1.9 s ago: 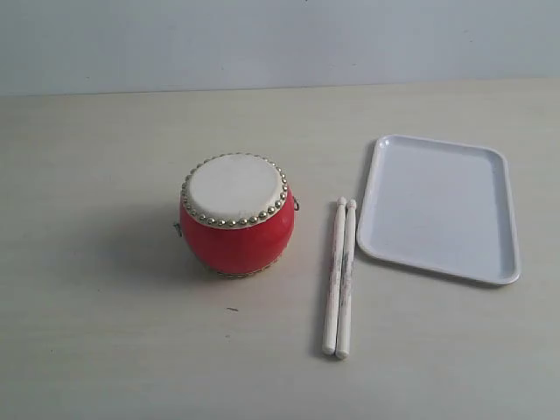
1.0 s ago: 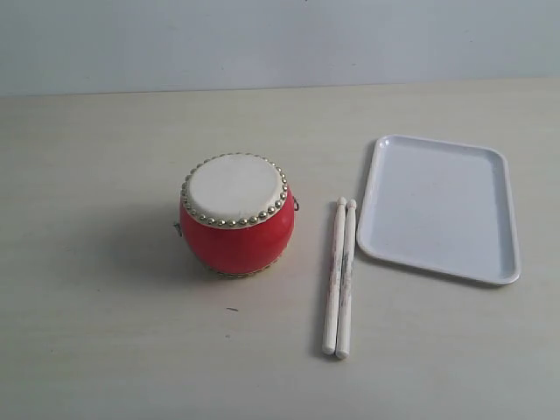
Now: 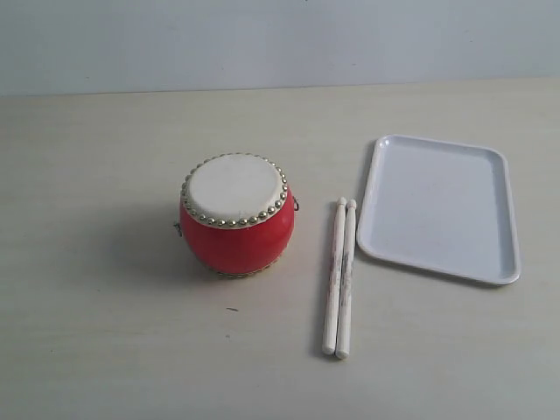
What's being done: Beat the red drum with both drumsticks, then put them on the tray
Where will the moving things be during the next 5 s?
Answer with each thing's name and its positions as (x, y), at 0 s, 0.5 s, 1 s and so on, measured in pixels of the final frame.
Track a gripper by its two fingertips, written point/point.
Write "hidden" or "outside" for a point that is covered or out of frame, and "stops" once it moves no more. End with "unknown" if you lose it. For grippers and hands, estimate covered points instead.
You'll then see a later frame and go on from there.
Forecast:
red drum: (236, 214) (236, 214) (236, 214) (236, 214) (236, 214) (236, 214) (236, 214) (236, 214) (235, 213) (225, 206) (216, 201)
robot's left gripper: outside outside outside outside (290, 132)/(290, 132) (290, 156)/(291, 156) (310, 228)/(310, 228) (329, 256)/(330, 256) (331, 235)/(332, 235) (304, 217)/(305, 217) (331, 231)/(331, 231)

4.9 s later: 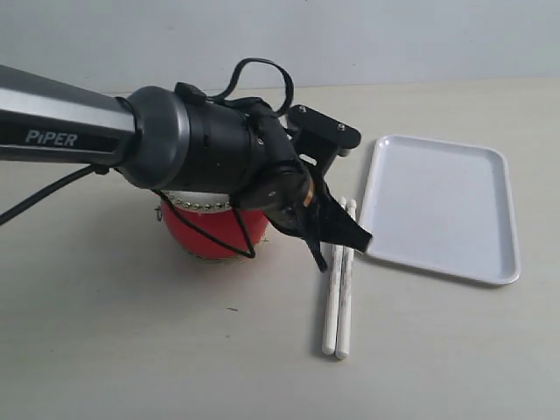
white tray: (438, 208) (438, 208) (456, 209) (474, 209) (485, 209) stops
white drumstick: (335, 276) (335, 276) (333, 276) (331, 276) (333, 256) (342, 209) (350, 161) (323, 122) (266, 103) (200, 106) (165, 117)
white drumstick: (347, 279) (347, 279) (353, 283) (359, 287) (365, 291) (369, 294) (374, 296) stops
robot's left gripper: (315, 223)/(315, 223) (354, 259)/(354, 259) (313, 273)/(347, 285) (322, 284)/(348, 293) (328, 285)/(342, 290) (333, 259)/(347, 265) (348, 181)/(365, 186) (310, 135)/(328, 142) (252, 115)/(270, 124) (188, 120)/(207, 129) (138, 144)/(157, 151)

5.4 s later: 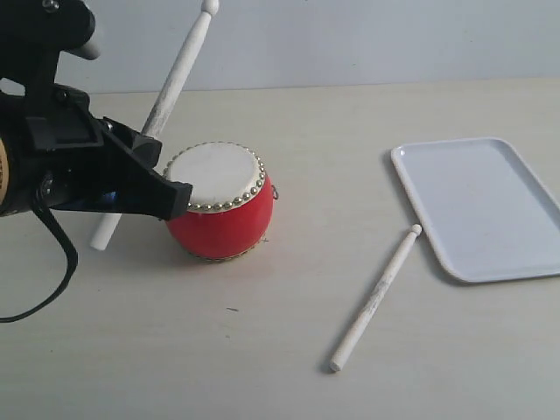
white drumstick: (155, 125) (150, 123) (145, 162) (140, 201) (140, 222) (141, 222) (142, 221) (142, 214) (122, 182) (95, 161) (86, 164)
white drumstick: (375, 297) (375, 297) (375, 297) (375, 297) (372, 292) (367, 289) (366, 287) (377, 259) (371, 198) (337, 161) (310, 158)
robot's left gripper: (141, 145)/(160, 153) (137, 144)/(156, 152) (110, 187)/(129, 195) (113, 219)/(131, 228) (129, 238)/(146, 247) (130, 237)/(147, 246) (131, 237)/(148, 246) (131, 236)/(148, 245) (122, 204)/(138, 216) (62, 143)/(75, 162) (42, 167)/(51, 185)
robot's right gripper: outside (397, 172)/(398, 172) (364, 258)/(365, 258) (375, 295)/(388, 292) (364, 317)/(402, 315) (334, 282)/(368, 283) (356, 296)/(372, 294) (373, 284)/(386, 278) (367, 205)/(378, 197) (336, 166)/(342, 151) (319, 173)/(322, 157)

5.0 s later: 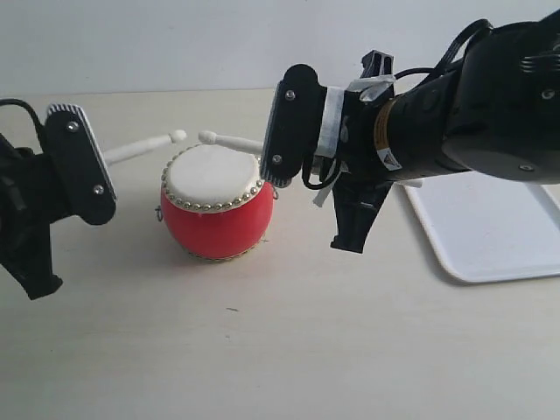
white drumstick: (86, 164) (98, 171) (80, 155) (101, 172) (102, 183) (82, 154) (114, 184) (114, 199) (87, 146) (173, 133) (308, 69)
white drumstick: (310, 158) (321, 156) (321, 179) (316, 147) (317, 143) (322, 184) (324, 167) (321, 147) (314, 193) (335, 141) (442, 81)
robot's left gripper: (42, 167)/(51, 185) (72, 178)/(80, 195) (51, 168)/(60, 184) (67, 177)/(75, 194) (101, 224)/(106, 239) (38, 153)/(47, 170) (110, 184)/(116, 200) (112, 223)/(117, 238) (56, 138)/(68, 154) (139, 158)/(151, 172) (317, 63)/(332, 74)
robot's right gripper: (319, 173)/(322, 157) (327, 170)/(331, 154) (324, 168)/(328, 153) (324, 171)/(330, 158) (323, 135)/(330, 122) (327, 209)/(333, 196) (329, 180)/(335, 166) (328, 149)/(336, 135) (324, 224)/(329, 212) (319, 179)/(327, 167) (441, 74)/(457, 65)

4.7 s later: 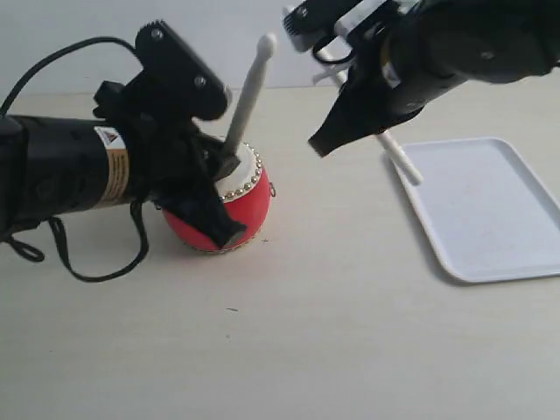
white drumstick: (235, 136) (357, 24) (438, 109) (432, 160) (426, 192) (424, 196) stops
white drumstick: (353, 96) (502, 70) (508, 116) (483, 180) (463, 200) (457, 204) (449, 206) (443, 208) stops
robot's left gripper: (227, 154)/(238, 168) (359, 39)/(376, 44) (447, 149)/(461, 150) (448, 182)/(461, 182) (430, 201)/(430, 202) (431, 199)/(431, 199) (430, 184)/(430, 184) (443, 133)/(444, 133) outside outside outside
robot's right gripper: (353, 118)/(364, 108) (488, 78)/(505, 69) (503, 133)/(519, 126) (474, 191)/(487, 185) (451, 214)/(462, 208) (441, 217)/(451, 211) (435, 212)/(458, 200) (444, 158)/(470, 144) (479, 39)/(481, 38) outside outside

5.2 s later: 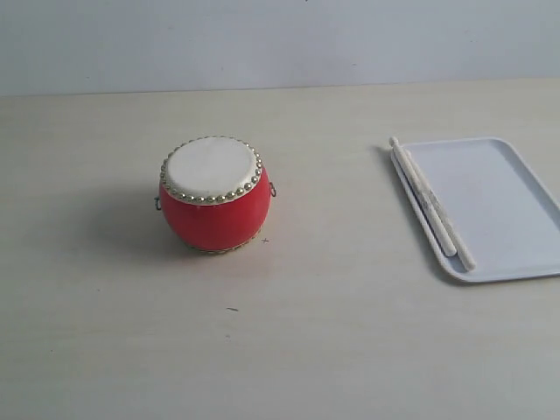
robot's left gripper: outside outside outside outside outside outside (1, 331)/(1, 332) outside outside outside outside
robot's right gripper: outside (554, 266)/(554, 265) (543, 275)/(543, 275) stops

